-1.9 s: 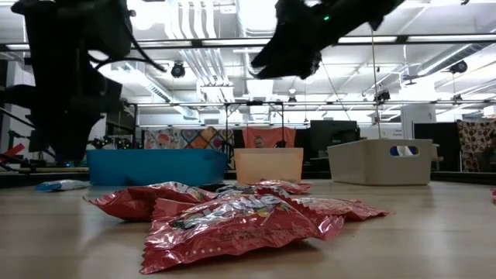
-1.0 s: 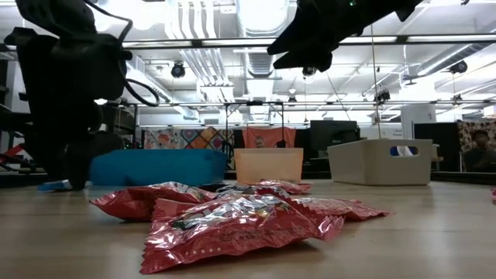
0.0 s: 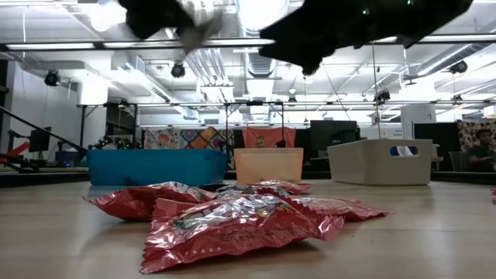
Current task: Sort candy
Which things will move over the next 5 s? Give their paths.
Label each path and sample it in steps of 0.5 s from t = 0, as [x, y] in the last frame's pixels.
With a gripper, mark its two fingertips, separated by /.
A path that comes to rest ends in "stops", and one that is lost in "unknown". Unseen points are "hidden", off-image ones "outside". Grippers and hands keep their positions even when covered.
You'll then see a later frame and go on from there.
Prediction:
blue and white candy bar: [198, 33] [224, 8] [239, 11] [250, 81] hidden hidden hidden hidden hidden hidden hidden
robot's left gripper: [206, 28]/[206, 27] outside [246, 3]/outside [211, 51]/[214, 45] [151, 91]/[155, 87] [132, 105]/[133, 98] [162, 94]/[158, 88] [217, 147]/[215, 154] [217, 183]/[215, 193] [215, 191]/[214, 193] [214, 174]/[214, 174]
robot's right gripper: [259, 36]/[258, 50] outside outside [245, 60]/[245, 61] [272, 124]/[275, 123] [269, 123]/[277, 122] [268, 105]/[275, 106] [281, 67]/[285, 73] [283, 71]/[287, 76] [284, 70]/[287, 76] [291, 77]/[292, 83]

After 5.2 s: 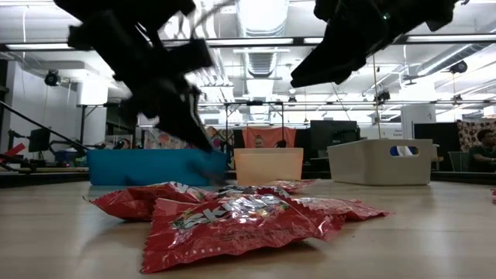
dark brown candy bar: [207, 174] [202, 184] [200, 188] [200, 188] [204, 180] [220, 108] [226, 86] [228, 84] [229, 75] [280, 95] [275, 104]
robot's left gripper: [210, 147]/[210, 147] [182, 138]/[182, 138] [188, 185]/[190, 186] [186, 206]/[189, 210] [191, 187]/[192, 189] [217, 95]/[217, 93] [226, 80]/[226, 78] [227, 79]/[227, 77] [222, 81]/[223, 73] [188, 80]/[188, 75] [169, 87]/[170, 87]
robot's right gripper: [293, 78]/[292, 85] [298, 85]/[296, 93] [298, 87]/[296, 94] [298, 87]/[296, 94] [299, 85]/[296, 93] [260, 70]/[259, 76] [241, 77]/[241, 80] [241, 81]/[241, 82] [246, 72]/[246, 73] [291, 83]/[291, 83] [276, 102]/[277, 102]

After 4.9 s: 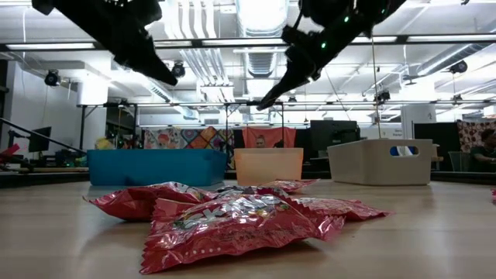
dark brown candy bar: [267, 102] [305, 113] [340, 126] [359, 135] hidden hidden hidden hidden hidden hidden hidden
blue and white candy bar: hidden hidden hidden hidden hidden hidden hidden hidden hidden [54, 133] [168, 46]
robot's left gripper: [174, 83]/[175, 82] [150, 93]/[151, 91] [171, 79]/[171, 77] [178, 67]/[180, 62] [158, 43]/[160, 32] [7, 107]/[18, 96] outside/[4, 159] outside outside [73, 148]/[73, 148] outside
robot's right gripper: [275, 94]/[276, 94] [300, 107]/[301, 107] [358, 115]/[359, 115] [362, 127]/[368, 127] [344, 114]/[351, 113] [334, 103]/[341, 103] [328, 102]/[334, 102] [336, 118]/[343, 116] [339, 122]/[345, 120] [335, 121]/[340, 120] [296, 94]/[294, 99]

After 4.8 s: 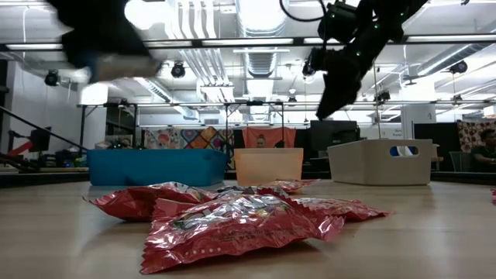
blue and white candy bar: [122, 67] [221, 22] [256, 33] [269, 29] [270, 50] [273, 116] [263, 147] hidden hidden hidden hidden
robot's left gripper: [158, 60]/[158, 60] outside [267, 7]/[267, 7] [279, 5]/[279, 5] [274, 16]/[274, 11] [213, 77]/[215, 70] [145, 118]/[149, 113] [176, 116]/[175, 112] [239, 129]/[238, 128] [244, 171]/[241, 173] [237, 198]/[234, 202]
robot's right gripper: [316, 114]/[318, 117] [276, 57]/[271, 63] [275, 33]/[268, 42] [276, 19]/[270, 24] [270, 30]/[269, 31] [273, 120]/[273, 120] [257, 140]/[261, 138] [278, 120]/[280, 122] [310, 94]/[310, 99] [324, 94]/[323, 101] [325, 94]/[323, 101]

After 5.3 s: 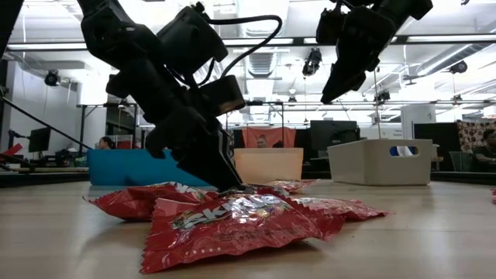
dark brown candy bar: [244, 192] [245, 142] [261, 71] [270, 24] [270, 14] [277, 25] [283, 36] [290, 47] hidden hidden hidden
robot's left gripper: [235, 207]/[233, 210] [243, 142]/[242, 143] [259, 43]/[260, 41] [267, 27]/[267, 25] [272, 18]/[273, 15] [283, 20]/[284, 17] [282, 24]/[284, 18] [264, 44]/[266, 36] [216, 80]/[221, 75] [218, 101]/[223, 99] [212, 110]/[215, 108]
robot's right gripper: [325, 94]/[323, 101] [306, 85]/[301, 92] [295, 9]/[288, 17] [291, 6]/[286, 13] outside/[286, 2] outside outside [287, 30]/[287, 30] [353, 121]/[354, 121] [356, 132]/[363, 130] [327, 118]/[338, 119]

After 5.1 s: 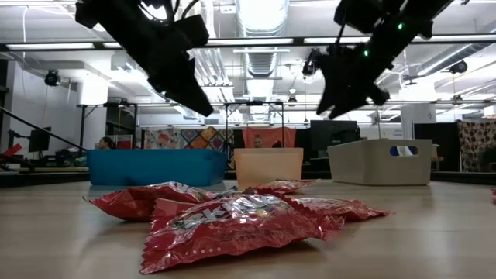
red Skittles packet: [284, 187] [284, 187] [282, 186] [279, 185] [280, 181] [271, 172] [265, 165] [261, 162] [254, 156] [236, 140] [180, 112]
robot's left gripper: [208, 113]/[210, 112] [200, 117]/[199, 119] [199, 118]/[198, 119] [202, 115]/[202, 117] [224, 99]/[222, 97] [230, 129]/[231, 126] [243, 153]/[247, 151] [242, 155]/[246, 153] [248, 150]/[249, 150] [231, 134]/[231, 134] [177, 107]/[177, 108]
robot's right gripper: [317, 113]/[328, 116] [304, 115]/[313, 127] [295, 171]/[307, 173] [290, 200]/[301, 198] [302, 194]/[302, 194] [286, 173]/[286, 173] [280, 163]/[280, 163] [278, 160]/[278, 160] [269, 153]/[269, 153] [268, 125]/[271, 121] [281, 95]/[286, 93]

